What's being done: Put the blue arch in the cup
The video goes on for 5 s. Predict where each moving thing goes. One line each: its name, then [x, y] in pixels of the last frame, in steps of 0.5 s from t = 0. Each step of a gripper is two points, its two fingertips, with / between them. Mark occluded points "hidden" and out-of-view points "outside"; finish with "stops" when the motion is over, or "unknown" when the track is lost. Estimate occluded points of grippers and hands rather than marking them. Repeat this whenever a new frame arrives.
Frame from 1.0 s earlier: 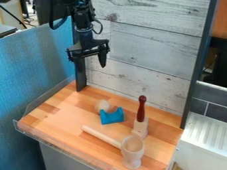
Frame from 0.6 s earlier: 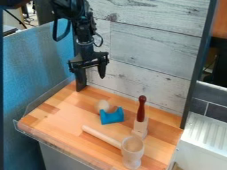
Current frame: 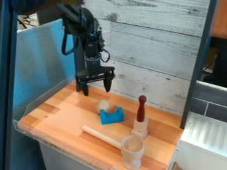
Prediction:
blue arch block: [112, 117] [112, 117] [112, 117] [112, 117] [110, 115] [108, 110] [104, 84] [110, 101] [117, 117] [125, 129] [130, 135]
wooden ball: [102, 107] [102, 107] [102, 107] [102, 106] hidden [109, 100] [119, 102] [125, 107] [132, 112] [135, 118] [135, 123]
black robot gripper: [87, 96]/[107, 92] [87, 110]/[108, 107] [87, 117]/[109, 113] [90, 120]/[108, 117] [97, 117]/[105, 116] [95, 112]/[104, 109] [90, 86]/[99, 84] [95, 103]/[104, 101] [100, 119]/[110, 118] [108, 130]/[118, 130] [113, 135]/[124, 135]

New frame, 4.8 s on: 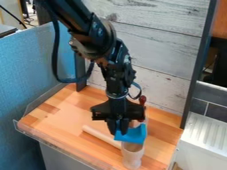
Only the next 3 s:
blue arch block: [130, 134] [130, 136] [131, 136] [131, 138] [130, 140] stops
wooden ball: [135, 122] [133, 125] [129, 126] [125, 127] [120, 128] [116, 127] [112, 126]
black robot gripper: [113, 135]/[124, 135] [113, 136]/[123, 136] [114, 137]/[125, 137] [114, 138]/[124, 138] [112, 141]/[123, 140] [109, 143]/[128, 141] [102, 141]/[131, 138]

